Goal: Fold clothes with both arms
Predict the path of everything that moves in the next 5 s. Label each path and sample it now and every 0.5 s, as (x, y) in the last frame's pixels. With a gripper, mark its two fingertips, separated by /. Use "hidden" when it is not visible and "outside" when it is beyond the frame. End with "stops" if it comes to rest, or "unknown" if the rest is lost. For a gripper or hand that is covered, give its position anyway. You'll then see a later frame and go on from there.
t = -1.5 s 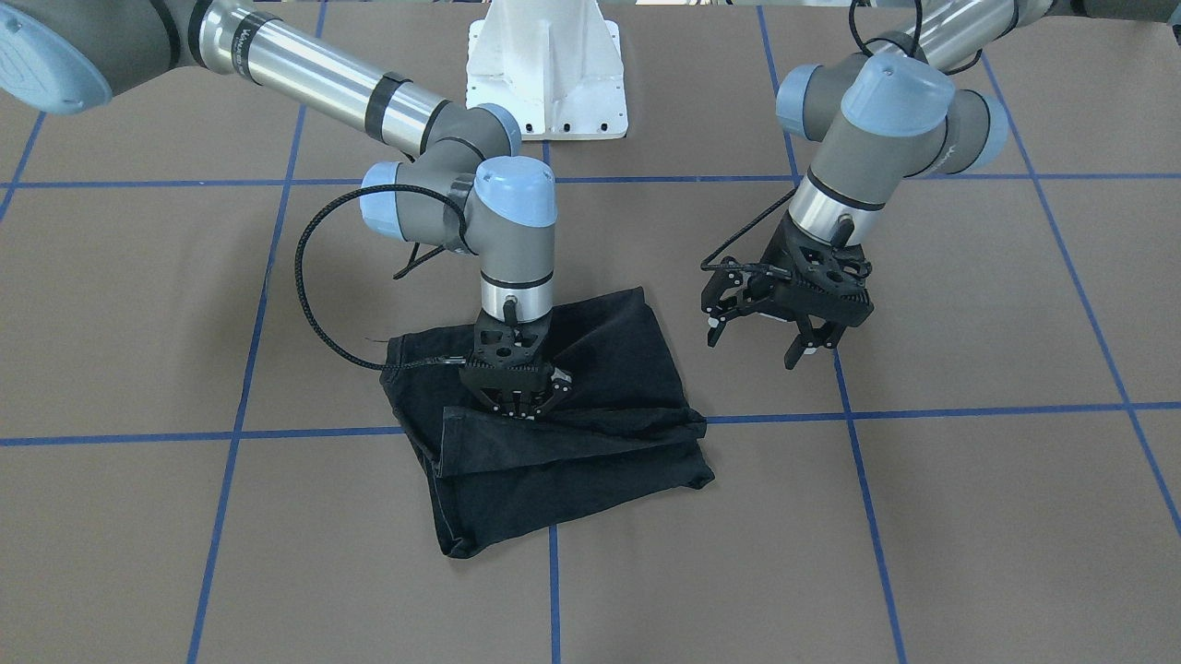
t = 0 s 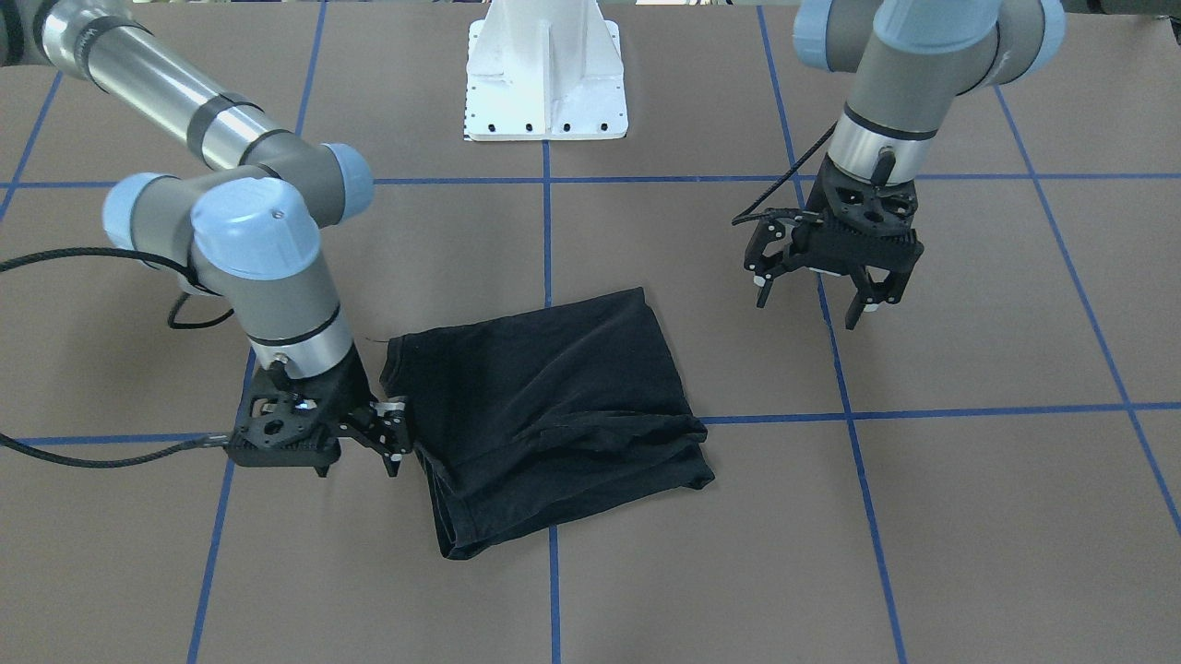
robot's left gripper: (842, 326)/(762, 306) (1012, 279)/(921, 256) outside/(1098, 247) outside outside outside outside stops
robot's right gripper: (397, 476)/(344, 476) (192, 364)/(101, 375) outside outside outside outside outside stops

